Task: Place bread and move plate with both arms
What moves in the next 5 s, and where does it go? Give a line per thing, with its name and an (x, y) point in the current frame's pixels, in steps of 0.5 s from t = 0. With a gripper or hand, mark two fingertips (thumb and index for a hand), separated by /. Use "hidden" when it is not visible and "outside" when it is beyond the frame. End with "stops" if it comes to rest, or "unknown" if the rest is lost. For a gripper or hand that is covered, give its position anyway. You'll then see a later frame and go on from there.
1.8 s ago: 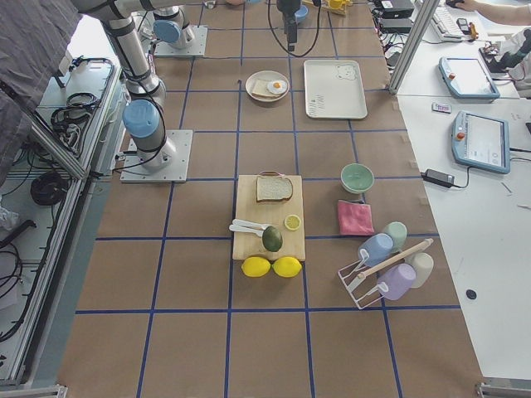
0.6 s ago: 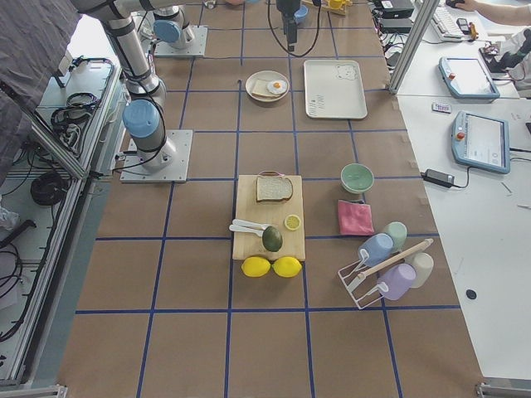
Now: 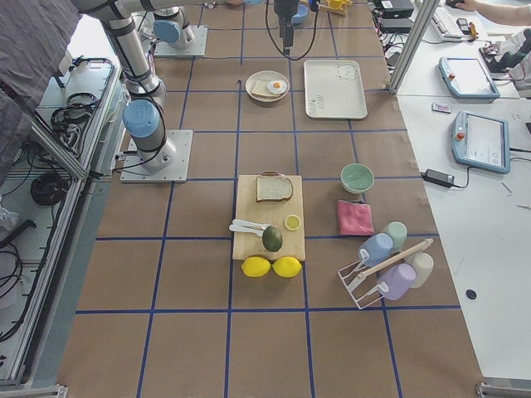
top bread slice: (274, 188) (274, 188) (274, 188) (274, 188) (274, 188) (274, 188) (274, 188) (274, 194) (275, 199) stops
robot's right gripper: (283, 39)/(286, 54) (284, 40)/(287, 55) (285, 51)/(286, 67) (282, 107)/(281, 123) (279, 162)/(277, 180) (277, 174)/(277, 193) (276, 178)/(277, 194) (276, 182)/(276, 191) (275, 188)/(275, 189) (275, 189)/(275, 189) (276, 184)/(276, 193)

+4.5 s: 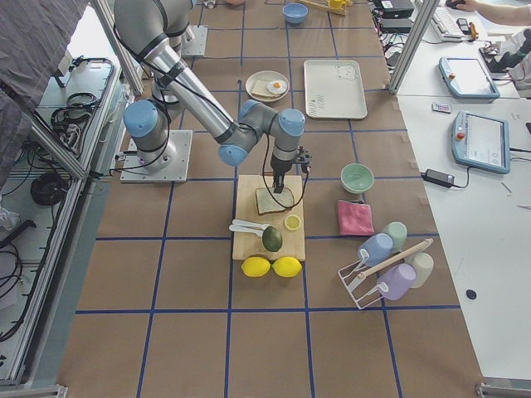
top bread slice: (275, 200) (275, 200) (275, 201) (275, 201) (274, 204) (273, 207) (275, 204) (279, 195) (278, 161) (276, 118) (274, 93)
robot's right gripper: (275, 189)/(275, 189) (276, 185)/(276, 193) (275, 186)/(275, 194) (274, 190)/(274, 196) (272, 193)/(272, 198) (273, 197)/(273, 199) (273, 197)/(273, 198) (278, 185)/(278, 186) (288, 153)/(288, 153) (282, 104)/(282, 104) (275, 75)/(275, 75)

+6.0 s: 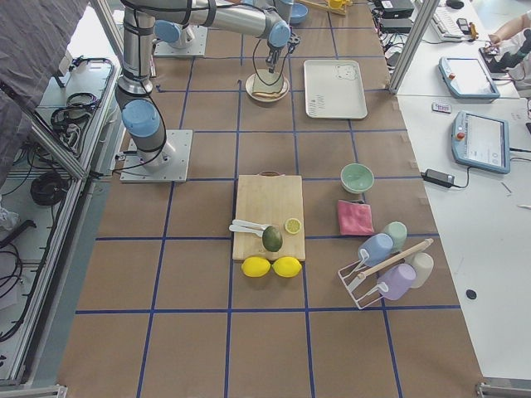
top bread slice: (268, 81) (267, 81) (267, 81) (266, 83) (266, 85) (266, 85) (266, 85) (266, 85) (270, 83) (275, 81) (282, 78)
cream plate with bread and egg: (267, 86) (267, 86) (267, 86) (267, 86) (267, 86) (267, 86) (267, 86) (267, 86) (271, 84) (274, 83) (282, 80)
person's hand: (495, 42)/(490, 39) (495, 42)/(490, 38) (495, 41)/(490, 37) (478, 24)/(473, 20) (464, 9)/(458, 6) stops
robot's left gripper: outside outside outside outside outside outside/(290, 8) (276, 37)/(279, 47) (268, 61)/(271, 71) (266, 69)/(268, 76) (268, 72)/(268, 73) (276, 65)/(276, 65)
robot's right gripper: (271, 72)/(271, 73) (271, 73)/(271, 73) (270, 72)/(270, 72) (272, 71)/(269, 73) (283, 62)/(279, 73) (294, 57)/(296, 72) (294, 42)/(302, 57) stops

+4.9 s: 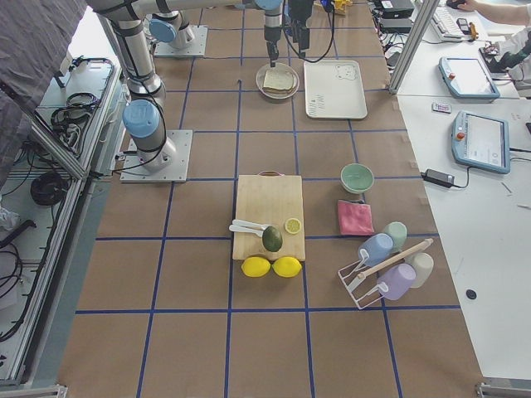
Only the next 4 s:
top bread slice: (278, 80) (301, 71) (318, 68) (326, 76) (330, 80) stops
cream plate with bread and egg: (277, 81) (299, 73) (317, 70) (325, 78) (329, 83) stops
robot's left gripper: (273, 67)/(273, 67) (293, 56)/(293, 56) (315, 58)/(315, 58) (323, 68)/(323, 68) (322, 62)/(325, 64) (306, 31)/(313, 37) outside/(282, 3) outside outside

